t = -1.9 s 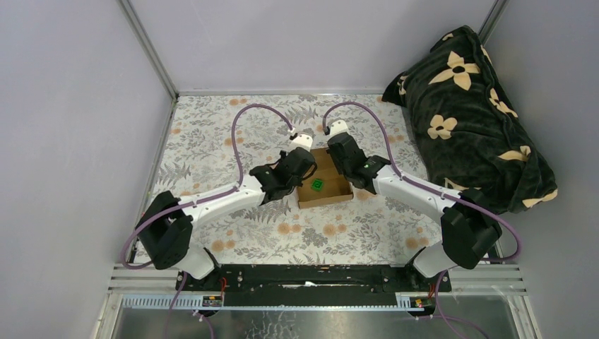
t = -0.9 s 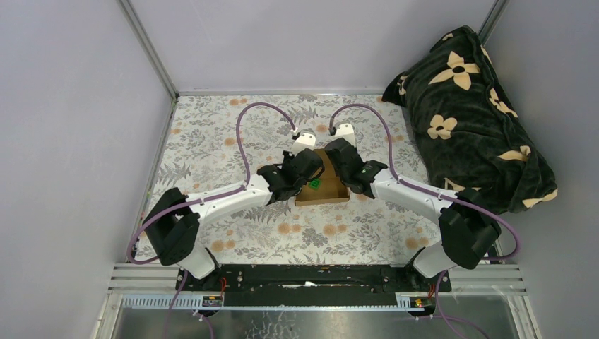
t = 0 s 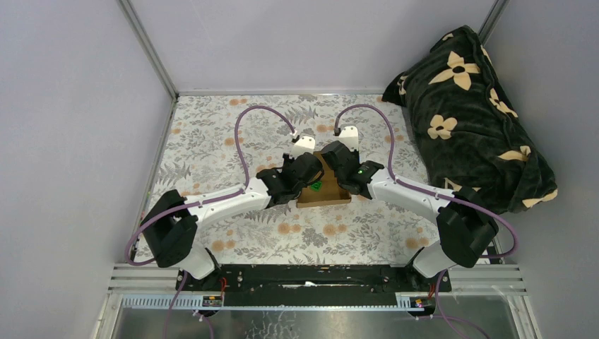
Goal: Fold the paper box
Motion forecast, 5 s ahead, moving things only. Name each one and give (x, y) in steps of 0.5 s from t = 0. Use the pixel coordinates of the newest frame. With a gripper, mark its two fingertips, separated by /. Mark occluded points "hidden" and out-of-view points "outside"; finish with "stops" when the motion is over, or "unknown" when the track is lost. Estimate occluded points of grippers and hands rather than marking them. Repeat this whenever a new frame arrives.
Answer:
brown cardboard box: (323, 180) (324, 179) (314, 170) (314, 167) (314, 168) (313, 176) (313, 186) (312, 196) (312, 200) stops
small green block: (316, 185) (317, 184) (309, 172) hidden hidden hidden hidden (313, 199) stops
robot's left gripper: (297, 171)/(297, 171) (298, 169)/(298, 169) (292, 152)/(292, 152) (291, 156)/(291, 156) (293, 161)/(293, 161) (293, 171)/(293, 171) (289, 186)/(291, 186) (286, 195)/(289, 195) (288, 205)/(291, 205) (286, 209)/(289, 209) (290, 186)/(299, 187)
robot's right gripper: (344, 163)/(347, 163) (345, 161)/(348, 161) (338, 154)/(341, 154) (337, 153)/(340, 154) (337, 159)/(343, 159) (334, 168)/(344, 168) (332, 179)/(347, 179) (330, 188)/(346, 188) (335, 199)/(349, 198) (338, 201)/(349, 201) (340, 202)/(353, 202)

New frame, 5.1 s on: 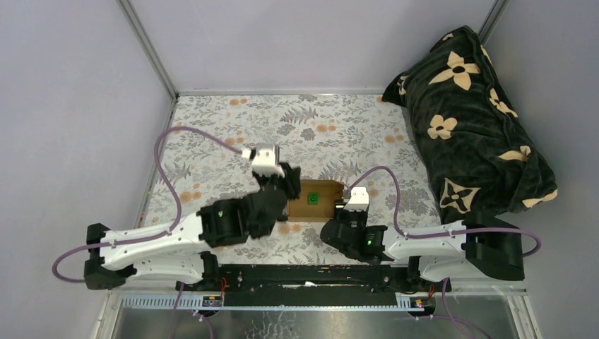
brown cardboard box: (314, 200) (315, 200) (315, 201) (316, 202) (316, 204) (316, 206) (317, 208) (318, 209) (318, 210) stops
robot's left gripper: (290, 168)/(298, 169) (308, 160)/(314, 161) (314, 163)/(319, 164) (315, 166)/(319, 167) (313, 178)/(315, 178) (313, 185)/(315, 185) (317, 189)/(318, 190) (315, 188)/(316, 189) stops
robot's right gripper: (340, 203)/(354, 203) (349, 213)/(359, 212) (328, 234)/(335, 231) (318, 230)/(321, 229) (319, 226)/(321, 226) (318, 221)/(320, 221) (317, 227)/(320, 227) (334, 220)/(337, 219) (344, 204)/(347, 204) (328, 215)/(331, 214) (331, 218)/(334, 217)

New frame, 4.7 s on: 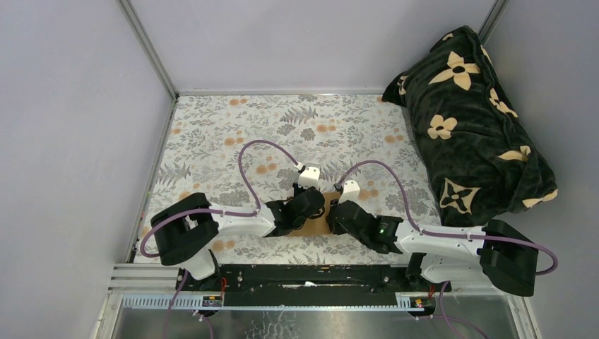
robot's left gripper: (313, 193)/(315, 194) (308, 188)/(310, 188) (310, 204)/(311, 204) (309, 198)/(312, 199) (281, 210)/(285, 210) (282, 209)/(286, 209) (287, 213)/(294, 214) (293, 213)/(300, 213) (284, 207)/(292, 208) (279, 216)/(286, 216) (283, 217)/(290, 217)
robot's right gripper: (327, 218)/(330, 217) (330, 207)/(334, 206) (332, 215)/(336, 213) (334, 209)/(338, 208) (351, 213)/(361, 212) (345, 207)/(356, 205) (339, 213)/(349, 211) (335, 212)/(345, 210) stops

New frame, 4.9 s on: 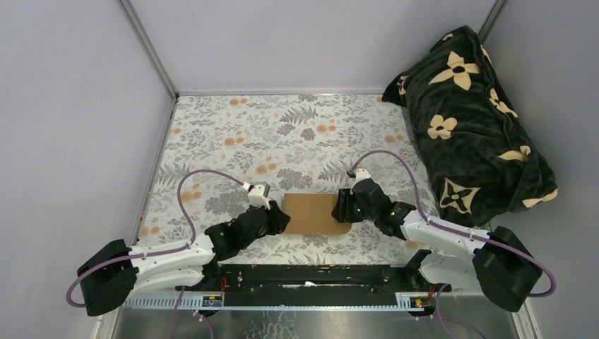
robot's left gripper: (283, 217)/(290, 217) (282, 217)/(292, 218) (283, 216)/(293, 218) (283, 216)/(294, 218) (271, 214)/(292, 216) (271, 211)/(291, 213) (275, 214)/(293, 216) (281, 216)/(297, 219) stops

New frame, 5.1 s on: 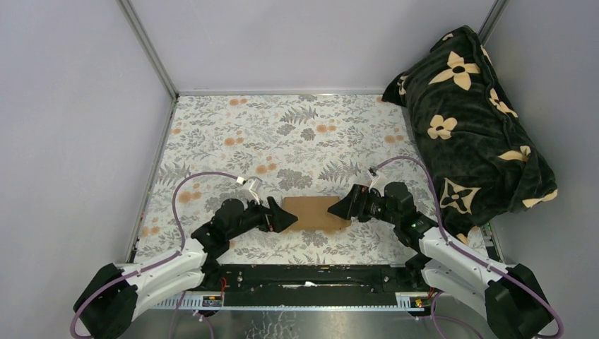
robot's right gripper: (329, 209)/(341, 209) (329, 208)/(341, 209) (333, 211)/(346, 213) (334, 218)/(346, 221) (332, 217)/(343, 222) (332, 216)/(342, 220) (331, 215)/(341, 220) (331, 215)/(340, 219) (331, 218)/(341, 222) stops

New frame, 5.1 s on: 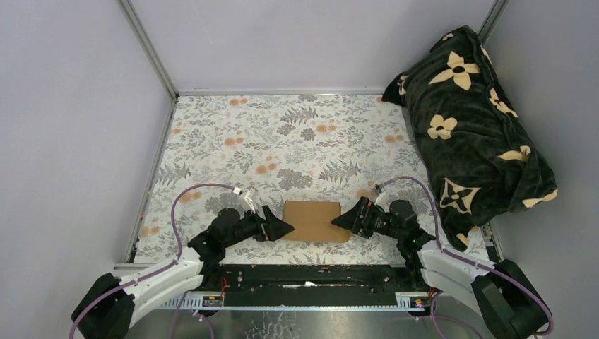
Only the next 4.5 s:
robot's right gripper: (333, 221)/(342, 226) (332, 220)/(341, 226) (332, 221)/(340, 226) (333, 222)/(341, 227) (333, 220)/(341, 225) (333, 216)/(341, 222) (332, 212)/(339, 219) (331, 209)/(338, 219) (330, 208)/(337, 219) (329, 191)/(334, 202)

